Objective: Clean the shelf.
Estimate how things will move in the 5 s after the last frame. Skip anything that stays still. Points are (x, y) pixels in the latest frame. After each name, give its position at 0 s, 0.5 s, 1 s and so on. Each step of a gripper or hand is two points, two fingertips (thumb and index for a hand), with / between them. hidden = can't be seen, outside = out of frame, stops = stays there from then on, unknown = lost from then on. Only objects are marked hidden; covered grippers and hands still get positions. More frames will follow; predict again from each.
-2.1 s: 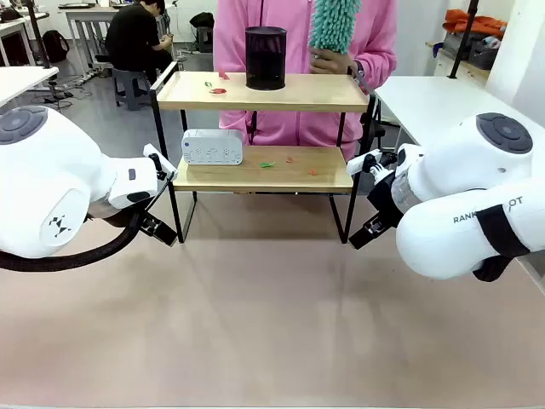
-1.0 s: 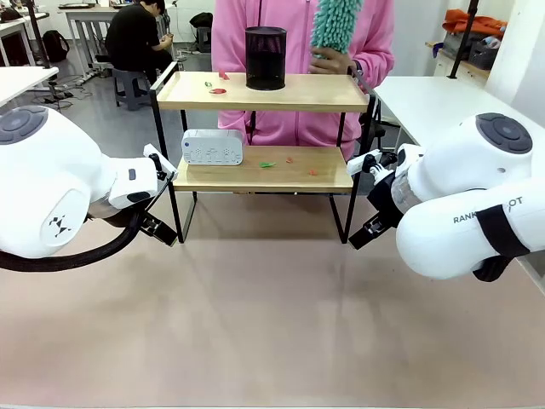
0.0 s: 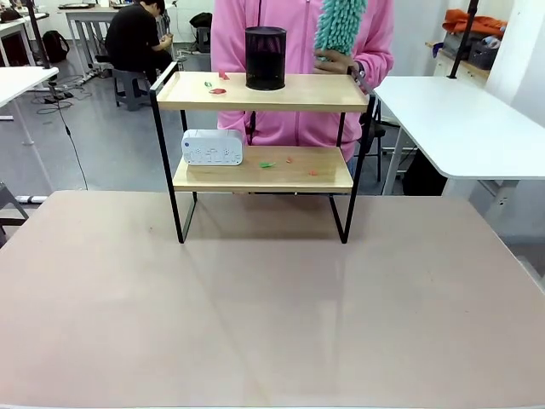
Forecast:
teal microfiber duster: (341, 20) (361, 25) (421, 54) (437, 94) (439, 103) (437, 107) (436, 111) stops
person's hand with wristwatch: (327, 47)/(314, 52) (341, 53)/(328, 59) (377, 78)/(366, 87) (385, 104)/(373, 116) (385, 108)/(372, 121) (384, 110)/(372, 123) stops
robot's right gripper: outside outside outside outside outside (531, 153)/outside (519, 147)/(534, 97) (456, 133)/(452, 85) (458, 143)/(452, 97) (460, 141)/(456, 94) (449, 127)/(448, 112)

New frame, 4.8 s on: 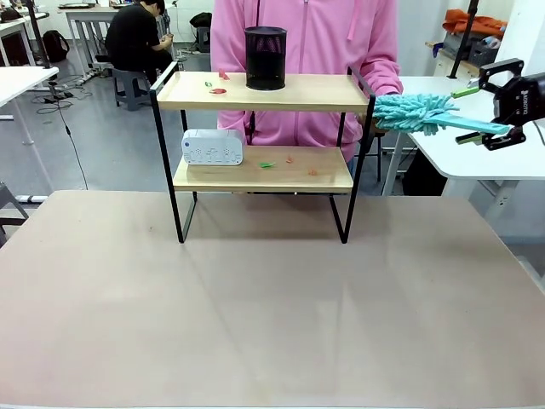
teal microfiber duster: (435, 115) (435, 114) (440, 110) (466, 91) (506, 98) (504, 151) (501, 173) (504, 171) (504, 171) (504, 171) (508, 142)
black mesh pen holder: (266, 58) (266, 58) (266, 58) (266, 58) (266, 58) (266, 58) (266, 58) (266, 58) (266, 49) (272, 6) (272, 3)
person's hand with wristwatch: (381, 112)/(369, 124) (381, 112)/(369, 124) (378, 121)/(368, 132) (360, 161)/(362, 174) outside outside outside (254, 16)/(288, 7) (258, 23)/(274, 20) (274, 0)/(258, 1) (288, 0)/(266, 0)
robot's right gripper: (450, 127)/(449, 113) (444, 121)/(444, 119) (446, 125)/(445, 119) (462, 116)/(462, 110) outside outside outside outside outside outside outside

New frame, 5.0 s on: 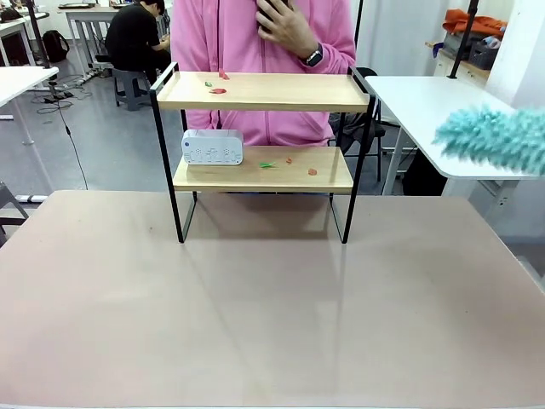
teal microfiber duster: (508, 142) (501, 17) (454, 33) (421, 51) (386, 64) (349, 73) (308, 75) (270, 73) (254, 74) (263, 80) (306, 64)
black mesh pen holder: (272, 3) (271, 5) (279, 2) (304, 3) hidden hidden hidden hidden hidden hidden hidden
folded red paper scrap: (223, 75) (223, 75) (223, 75) (223, 75) (223, 75) (223, 75) (223, 75) (220, 75) (200, 77) (179, 104) (203, 174)
long red paper scrap: (218, 90) (218, 90) (218, 90) (218, 90) (218, 90) (218, 90) (218, 90) (218, 90) (216, 94) (211, 122) (225, 190)
person's hand with wristwatch: (288, 0)/(266, 0) (287, 10)/(257, 0) (296, 2)/(271, 0) (318, 0)/(293, 0) (329, 2)/(304, 2) (331, 5)/(306, 5) outside outside outside (322, 10)/(302, 10) outside
robot's right gripper: outside outside (475, 69)/(471, 65) (470, 77)/(465, 75) (399, 96)/(393, 95) (364, 98)/(358, 98) (332, 97)/(326, 96) (291, 98)/(285, 98) (282, 98)/(277, 98) (312, 118)/(309, 118) (378, 125)/(379, 125)

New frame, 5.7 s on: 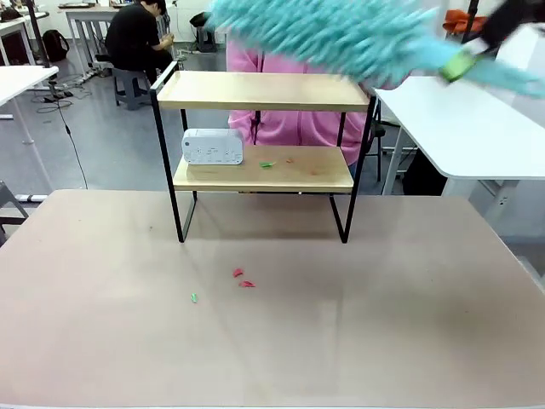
teal microfiber duster: (368, 41) (410, 85) (453, 128) (496, 172) (496, 172) (496, 172) (492, 172) (485, 172) (479, 172) (451, 174) (423, 176)
white digital clock: (212, 147) (212, 147) (212, 147) (212, 147) (215, 140) (218, 133) (228, 101) (242, 53) (255, 5) (265, 4) (275, 4)
person's hand with wristwatch: outside outside outside (272, 38)/(279, 42) (253, 68)/(249, 72) (233, 99)/(220, 102) (235, 85)/(218, 88) (253, 43)/(236, 44) (271, 0)/(254, 0) (281, 0)/(264, 0) (291, 0)/(275, 0)
robot's right gripper: (462, 73)/(465, 69) outside (509, 212)/(508, 207) (524, 206)/(524, 200) (524, 206)/(523, 200) (524, 206)/(523, 200) (524, 206)/(523, 200) outside outside (479, 243)/(477, 243) (440, 211)/(435, 210)

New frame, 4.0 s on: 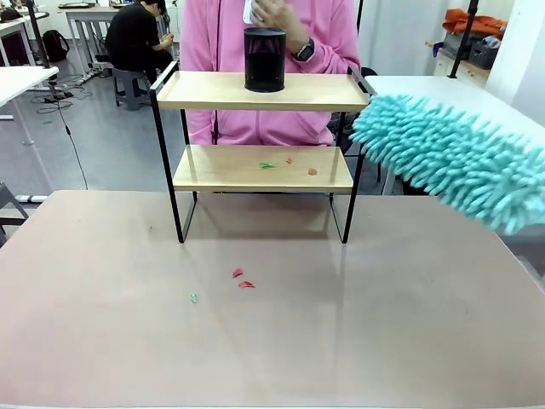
teal microfiber duster: (479, 172) (451, 174) (423, 176) (397, 180) (358, 183) (355, 181) (341, 177) (316, 177) (299, 182) (286, 205) (291, 248)
white digital clock: (255, 5) (265, 4) (275, 4) (289, 2) (300, 2) (307, 2) stops
long green paper scrap: (267, 164) (267, 164) (267, 164) (267, 164) (267, 164) (267, 164) (267, 164) (266, 164) (250, 171) (217, 184) hidden
small orange paper scrap: (290, 159) (290, 159) (290, 159) (290, 159) (290, 159) (290, 159) (289, 159) (280, 159) (254, 166) (222, 199) (221, 274)
person's hand with wristwatch: (271, 0)/(254, 0) (281, 0)/(264, 0) (291, 0)/(275, 0) (305, 0)/(289, 0) (316, 0)/(300, 0) (324, 0)/(308, 0) stops
robot's right gripper: outside (479, 243)/(477, 243) (440, 211)/(435, 210) (426, 220)/(421, 219) (381, 219)/(376, 218) (377, 216)/(371, 216) (355, 215)/(350, 214) (331, 209)/(326, 209) (319, 211)/(314, 211) (323, 235)/(319, 236) (358, 268)/(357, 269)

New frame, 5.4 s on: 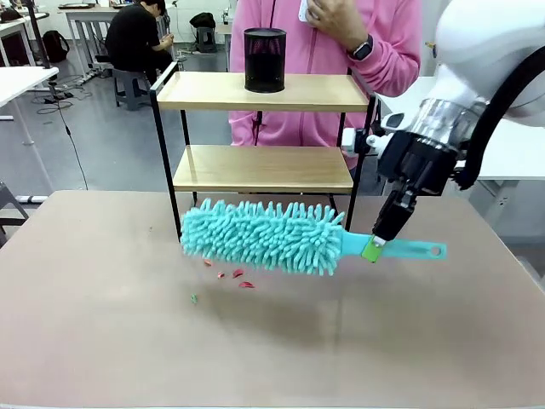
teal microfiber duster: (303, 239) (444, 102) (487, 93) (504, 117) (513, 129) (515, 126) (513, 100) (470, 66) (429, 147) (379, 179) (345, 268)
white digital clock: (308, 3) (308, 3) (306, 4) (304, 5) (288, 31) (245, 121) (224, 140) (219, 141) stops
person's hand with wristwatch: (325, 0)/(308, 0) (324, 0)/(307, 0) (322, 0)/(305, 0) (320, 0)/(303, 0) (306, 21)/(288, 24) (252, 108)/(237, 115) (237, 117)/(219, 128) (274, 108)/(265, 117) outside outside (353, 177)/(359, 192)
robot's left gripper: outside outside outside outside outside outside outside outside/(27, 184) outside/(39, 204) (81, 189)/(118, 218) (137, 212)/(164, 239)
robot's right gripper: (367, 259)/(367, 260) (514, 182)/(521, 180) outside (532, 184)/(531, 179) (542, 183)/(542, 178) (542, 183)/(542, 178) outside outside outside (510, 228)/(520, 227) (475, 253)/(484, 251)

